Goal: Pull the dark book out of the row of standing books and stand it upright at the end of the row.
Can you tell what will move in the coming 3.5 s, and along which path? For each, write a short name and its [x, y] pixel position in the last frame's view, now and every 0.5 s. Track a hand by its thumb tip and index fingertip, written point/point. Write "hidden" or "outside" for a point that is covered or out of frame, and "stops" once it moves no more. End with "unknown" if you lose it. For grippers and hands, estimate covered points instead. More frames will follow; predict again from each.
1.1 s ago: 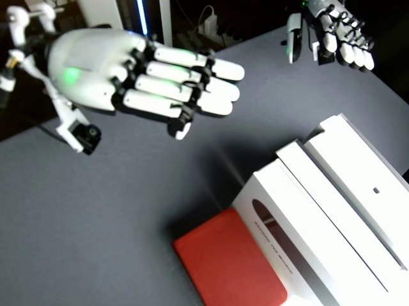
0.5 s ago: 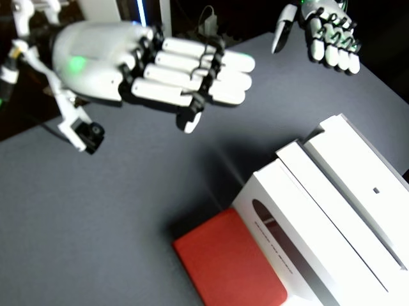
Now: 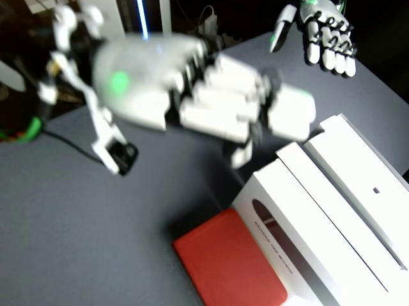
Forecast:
dark hardcover book: [325, 221] [325, 220] [326, 209] [295, 171] [264, 153] [250, 163] stops
left robot hand: [240, 80]/[313, 102] [261, 110]/[329, 167] [261, 95]/[323, 144] [219, 62]/[284, 94] [198, 49]/[250, 85] [187, 44]/[232, 88] [172, 28]/[226, 58] [137, 31]/[203, 38]
right robot hand: [272, 52]/[313, 62] [273, 54]/[314, 62] [275, 56]/[319, 64] [281, 57]/[325, 65] [284, 57]/[329, 63] [285, 57]/[330, 64] [287, 52]/[336, 56] [292, 44]/[347, 40]

